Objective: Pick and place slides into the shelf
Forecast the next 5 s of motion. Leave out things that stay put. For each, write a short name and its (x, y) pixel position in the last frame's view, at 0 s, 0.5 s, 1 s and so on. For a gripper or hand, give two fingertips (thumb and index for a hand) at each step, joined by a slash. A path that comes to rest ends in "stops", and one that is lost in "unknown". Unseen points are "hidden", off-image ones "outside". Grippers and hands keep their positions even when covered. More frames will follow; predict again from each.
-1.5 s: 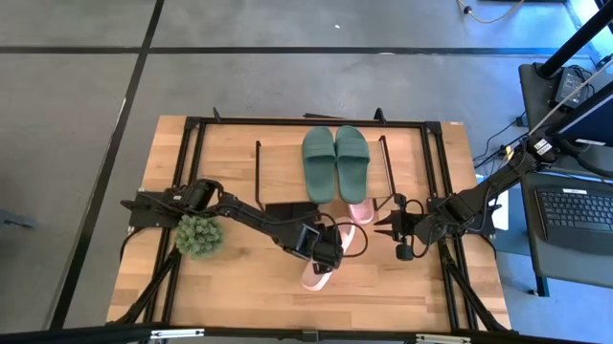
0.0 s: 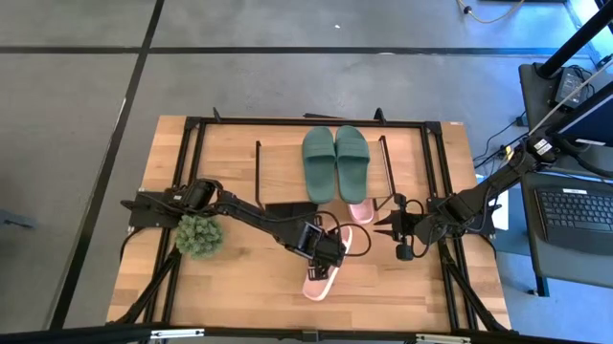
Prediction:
robot's left gripper: (323, 245)/(324, 256) (323, 244)/(324, 260) (323, 239)/(326, 259) (317, 264)/(314, 285) (325, 261)/(319, 286) (298, 242)/(291, 267) (281, 238)/(273, 260) stops
robot's right gripper: (374, 231)/(374, 226) (374, 231)/(374, 226) (374, 231)/(374, 226) (376, 246)/(375, 241) (375, 251)/(375, 245) (373, 252)/(373, 247) (358, 253)/(359, 248) (350, 247)/(351, 243) (346, 245)/(347, 240) (351, 252)/(352, 248) (349, 283)/(349, 277)

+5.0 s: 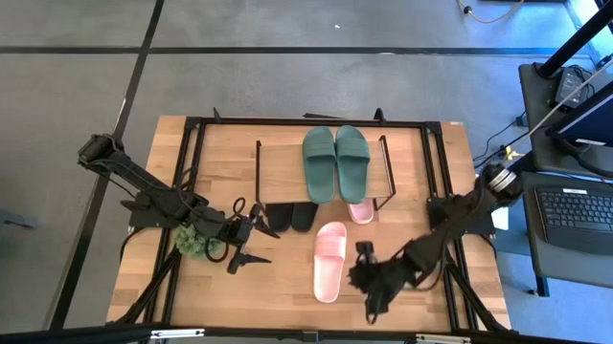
pink slide: (329, 262) (329, 257) (329, 252) (330, 241) (332, 225) (334, 215) stops
pink slide: (359, 189) (359, 189) (359, 189) (360, 188) (361, 182) (362, 176) stops
robot's left gripper: (280, 238)/(272, 261) (280, 239)/(273, 261) (277, 239)/(271, 261) (277, 239)/(271, 261) (277, 239)/(270, 261) (276, 239)/(269, 260) (276, 239)/(269, 261) (273, 264)/(260, 285) (297, 286)/(284, 307) (316, 277)/(309, 299) (323, 264)/(318, 286)
robot's right gripper: (349, 283)/(349, 277) (329, 315)/(327, 309) (325, 309)/(324, 303) (323, 283)/(323, 278) (325, 261)/(324, 256) (333, 255)/(333, 250) (338, 263)/(337, 258) (362, 240)/(363, 234) (380, 179)/(384, 174) (393, 144)/(398, 140) (388, 103)/(393, 101)

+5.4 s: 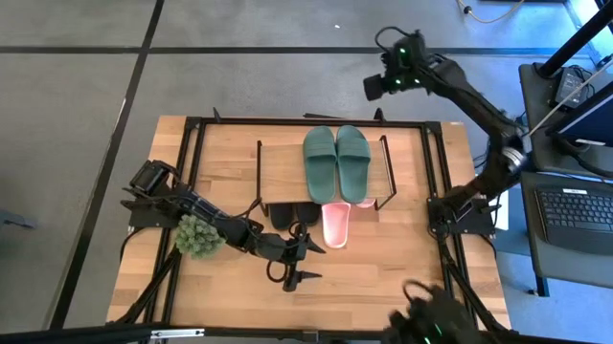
human hand: outside (396, 328)/(408, 320) (390, 325)/(401, 316) (388, 326)/(398, 318) (386, 330)/(395, 321) (380, 332)/(390, 324) (376, 337)/(385, 331) (377, 342)/(385, 339) outside outside outside
robot's right gripper: (367, 85)/(370, 84) (351, 104)/(354, 104) (351, 113)/(354, 113) (352, 127)/(355, 128) (357, 138)/(360, 137) (350, 135)/(353, 134) (348, 139)/(352, 138) (349, 147)/(353, 145) (348, 151)/(352, 150) stops

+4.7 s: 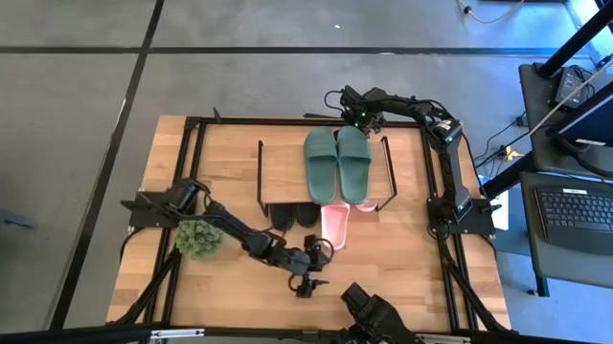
pink slide: (335, 213) (335, 213) (335, 213) (335, 212) (335, 202) (334, 193) stops
black slide: (308, 192) (308, 192) (308, 192) (309, 191) (309, 185) (308, 180) stops
robot's left gripper: (332, 261)/(330, 281) (331, 252)/(333, 271) (334, 251)/(335, 270) (334, 249)/(336, 268) (336, 235)/(340, 253) (336, 227)/(341, 244) (336, 239)/(339, 256) (327, 247)/(331, 265) (315, 246)/(318, 267) (299, 235)/(302, 255) (295, 244)/(295, 266)
robot's right gripper: (349, 152)/(352, 151) (349, 152)/(352, 151) (338, 145)/(341, 144) (343, 147)/(346, 145) (344, 149)/(347, 147) (347, 150)/(350, 148) (344, 146)/(347, 144) (330, 114)/(334, 112) (341, 94)/(344, 91) (355, 133)/(358, 128) (356, 215)/(357, 209)

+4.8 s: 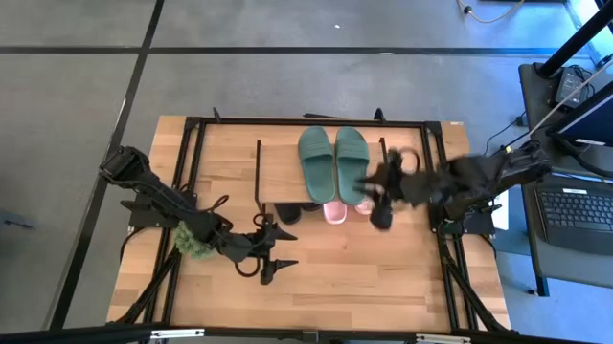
robot's left gripper: (298, 240)/(299, 261) (294, 247)/(295, 269) (299, 239)/(305, 256) (296, 225)/(305, 242) (290, 217)/(300, 232) (292, 219)/(302, 233) (312, 238)/(316, 257) (315, 237)/(317, 258) (293, 225)/(293, 247) (291, 229)/(290, 251) (291, 230)/(290, 252)
robot's right gripper: (353, 188)/(355, 182) (365, 244)/(365, 238) (374, 255)/(372, 250) (374, 255)/(373, 250) (374, 255)/(373, 250) (374, 255)/(373, 250) (372, 253)/(371, 247) (365, 250)/(364, 244) (340, 244)/(340, 239) (331, 234)/(333, 230) (330, 220)/(333, 216)

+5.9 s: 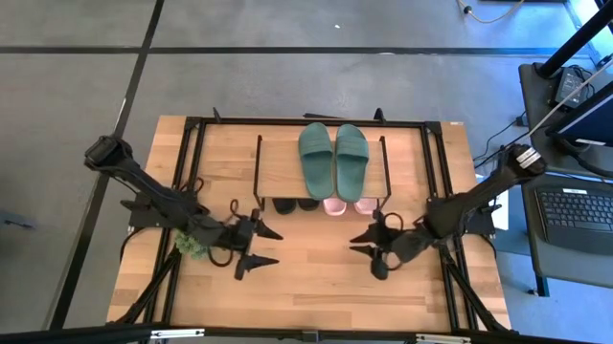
robot's left gripper: (284, 239)/(280, 260) (269, 195)/(268, 217) (247, 180)/(243, 198) (242, 183)/(238, 202) (240, 181)/(236, 200) (241, 183)/(238, 202) (243, 182)/(243, 200) (242, 177)/(244, 195) stops
robot's right gripper: (349, 247)/(349, 242) (363, 205)/(364, 199) (377, 182)/(379, 177) (393, 183)/(394, 178) (392, 184)/(393, 179) (386, 189)/(386, 184) stops

